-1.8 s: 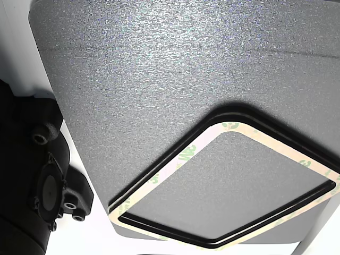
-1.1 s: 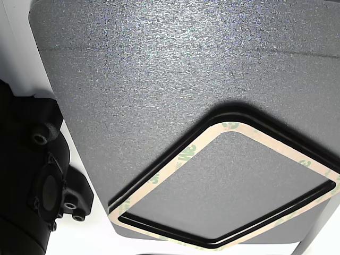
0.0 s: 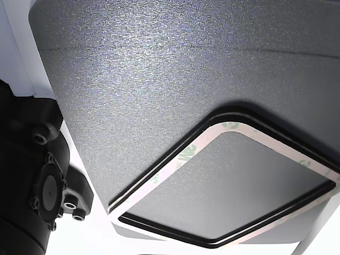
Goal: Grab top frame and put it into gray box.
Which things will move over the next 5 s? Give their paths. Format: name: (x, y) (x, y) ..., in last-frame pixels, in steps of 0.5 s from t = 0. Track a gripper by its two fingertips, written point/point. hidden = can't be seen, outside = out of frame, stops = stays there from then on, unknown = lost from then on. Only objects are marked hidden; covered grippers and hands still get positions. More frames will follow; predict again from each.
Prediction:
black robot gripper: outside outside (287, 245)/(309, 252) (295, 228)/(317, 238) (301, 214)/(322, 226) (300, 211)/(319, 220) (299, 208)/(316, 214) (300, 204)/(314, 209) (301, 202)/(313, 207) outside outside

